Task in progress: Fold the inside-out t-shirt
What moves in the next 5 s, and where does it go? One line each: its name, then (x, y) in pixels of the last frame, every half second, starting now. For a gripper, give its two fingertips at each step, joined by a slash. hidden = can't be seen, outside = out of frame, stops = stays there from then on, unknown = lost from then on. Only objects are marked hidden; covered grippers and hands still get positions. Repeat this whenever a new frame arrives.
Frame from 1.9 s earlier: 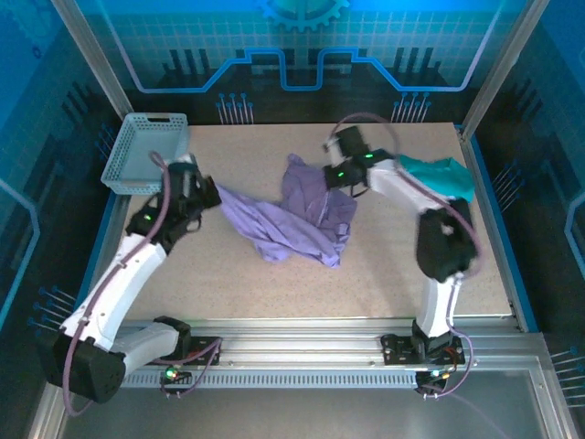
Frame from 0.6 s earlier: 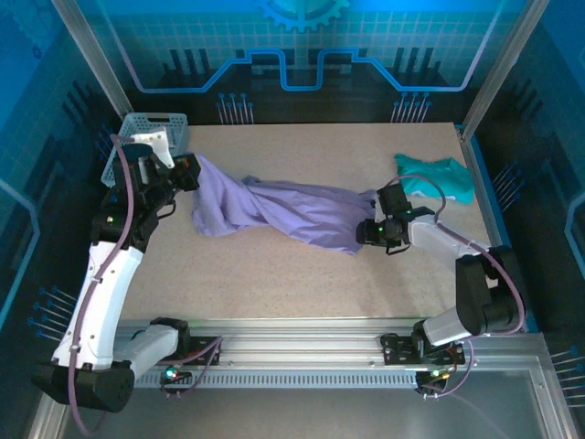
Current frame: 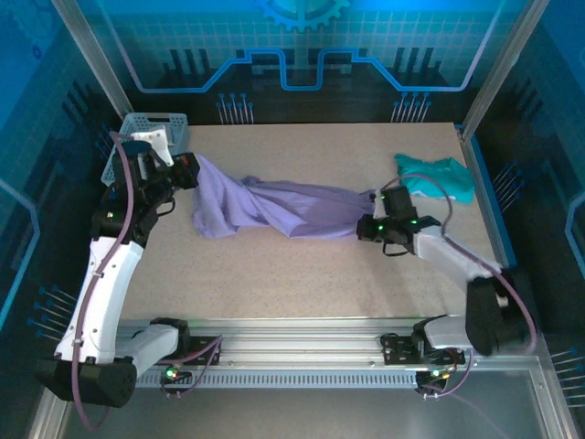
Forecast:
purple t-shirt: (276, 205) (276, 191) (274, 211) (274, 213) (274, 214) (274, 213) (273, 212) (272, 209) (269, 189) (275, 207) (279, 220)
robot's left gripper: (193, 157)/(193, 157) (142, 121)/(143, 121) (173, 149)/(173, 149) (181, 154)/(182, 154) (183, 154)/(183, 154) (184, 154)/(184, 154) (184, 155)/(184, 154) (184, 155)/(184, 154) (173, 141)/(173, 141) (169, 159)/(169, 159) (179, 176)/(179, 176)
robot's right gripper: (359, 228)/(359, 229) (397, 165)/(397, 165) (353, 174)/(356, 174) (341, 209)/(350, 210) (342, 217)/(351, 218) (341, 210)/(351, 210) (339, 203)/(348, 204) (345, 196)/(345, 196) (366, 159)/(366, 159) (365, 225)/(366, 225) (358, 236)/(368, 238)

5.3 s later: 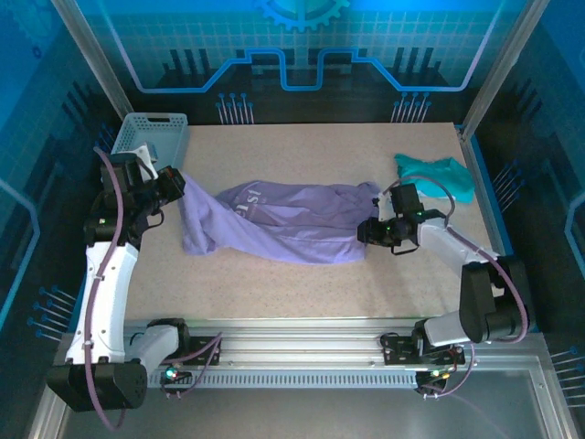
purple t-shirt: (279, 220) (279, 220) (279, 220) (279, 220) (277, 189) (280, 147) (281, 146) (255, 164) (271, 196) (272, 219) (269, 221)
robot's left gripper: (179, 176)/(179, 176) (179, 176)/(179, 176) (179, 176)/(180, 176) (179, 176)/(179, 175) (158, 142)/(158, 141) (64, 86)/(65, 86) (124, 42)/(124, 42) outside (70, 22)/(71, 22) (194, 78)/(204, 74) (203, 136)/(220, 123)
robot's right gripper: (358, 236)/(366, 237) (358, 242)/(365, 243) (355, 243)/(360, 243) (352, 240)/(354, 240) (378, 177)/(378, 177) (448, 139)/(448, 139) (416, 88)/(416, 88) (512, 119)/(513, 119) (481, 89)/(481, 89) (377, 95)/(385, 95) (360, 170)/(372, 168)

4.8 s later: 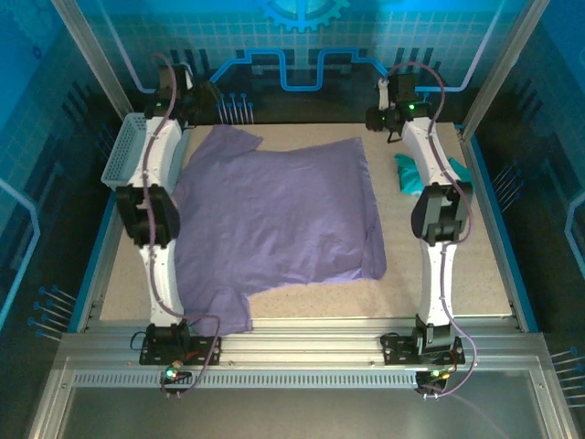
robot's left gripper: (196, 102)/(213, 93) (276, 221)/(294, 224) (329, 271)/(339, 290) (343, 269)/(344, 269) (342, 262)/(342, 262) (336, 265)/(336, 265) (334, 263)/(334, 263) (334, 263)/(334, 263) (334, 263)/(334, 263) (334, 264)/(334, 264) (335, 268)/(335, 268)
robot's right gripper: (369, 121)/(380, 120) (359, 262)/(375, 258) (371, 259)/(372, 259) (363, 232)/(369, 235) (358, 265)/(378, 264) (371, 228)/(378, 229) (355, 230)/(372, 227) (344, 234)/(358, 228) (348, 228)/(350, 228) (373, 227)/(373, 227) (369, 257)/(379, 257)

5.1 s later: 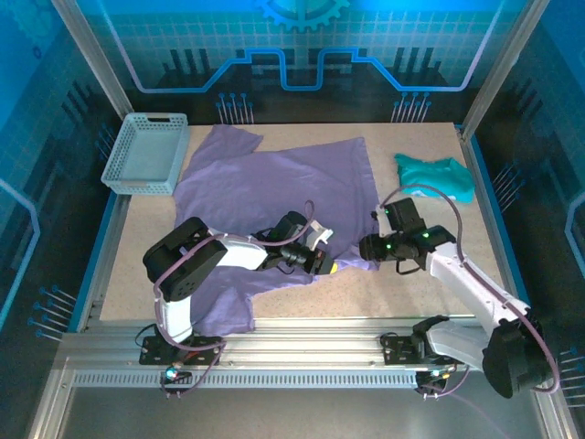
purple t-shirt: (269, 219) (269, 219) (269, 219) (269, 219) (269, 219) (269, 219) (268, 218) (268, 217) (272, 214) (275, 211) (284, 200)
robot's left gripper: (335, 269)/(335, 269) (335, 269)/(335, 269) (335, 269)/(335, 270) (335, 269)/(335, 269) (335, 270)/(335, 270) (335, 269)/(336, 269) (336, 269)/(336, 269) (337, 268)/(337, 268) (267, 244)/(285, 241) (250, 224)/(267, 215) (265, 199)/(283, 193)
robot's right gripper: (364, 249)/(377, 248) (363, 257)/(376, 254) (363, 261)/(375, 257) (372, 254)/(377, 253) (370, 253)/(376, 252) (370, 262)/(377, 261) (370, 261)/(375, 261) (372, 251)/(372, 251) (371, 234)/(371, 234) (372, 229)/(372, 229) (381, 220)/(381, 220)

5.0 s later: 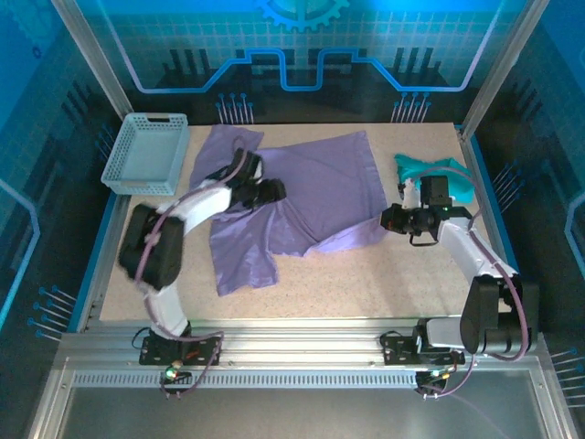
purple t-shirt: (284, 200) (284, 200) (284, 200) (284, 201) (271, 194) (256, 185) (295, 203) (268, 163) (250, 216) (278, 212) (288, 209)
robot's left gripper: (263, 200)/(282, 194) (209, 271)/(227, 263) (213, 291)/(226, 286) (215, 289)/(216, 289) (158, 138)/(158, 138) (57, 93)/(58, 93) (159, 64)/(160, 64) outside (34, 52)/(35, 52) (197, 74)/(199, 74) (213, 119)/(230, 113)
robot's right gripper: (381, 220)/(381, 220) (375, 222)/(375, 222) (375, 223)/(375, 223) (374, 227)/(374, 227) (419, 150)/(419, 150) (483, 141)/(483, 141) (444, 107)/(444, 107) (516, 142)/(516, 142) (519, 123)/(519, 123) (406, 98)/(406, 98) (376, 129)/(385, 129)

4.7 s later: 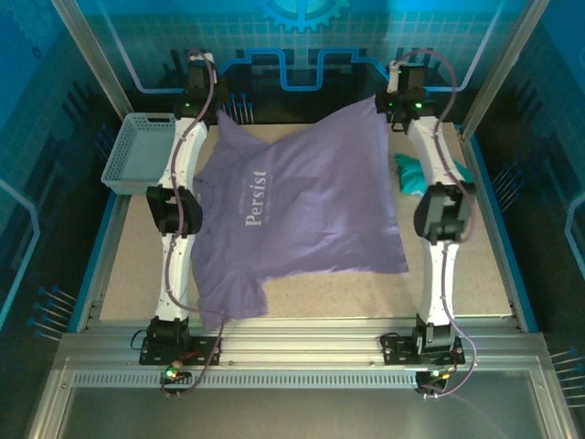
purple t-shirt: (289, 210) (287, 209) (287, 209) (287, 209) (287, 209) (287, 209) (289, 206) (286, 194) (244, 183) (292, 190) (280, 148)
robot's left gripper: (208, 85)/(220, 83) (211, 133)/(226, 122) (224, 240)/(241, 231) (210, 261)/(229, 251) (202, 301)/(222, 293) (205, 311)/(220, 304) (219, 308)/(224, 306) (199, 207)/(200, 207) (31, 99)/(31, 99) (148, 46)/(149, 46) (108, 67)/(109, 67)
robot's right gripper: (380, 96)/(385, 95) (382, 164)/(394, 164) (402, 262)/(416, 267) (398, 262)/(404, 264) (396, 247)/(396, 247) (394, 241)/(395, 241) (395, 240)/(395, 240) (418, 206)/(418, 206) (519, 151)/(519, 151) (466, 110)/(466, 110) (484, 116)/(484, 116)

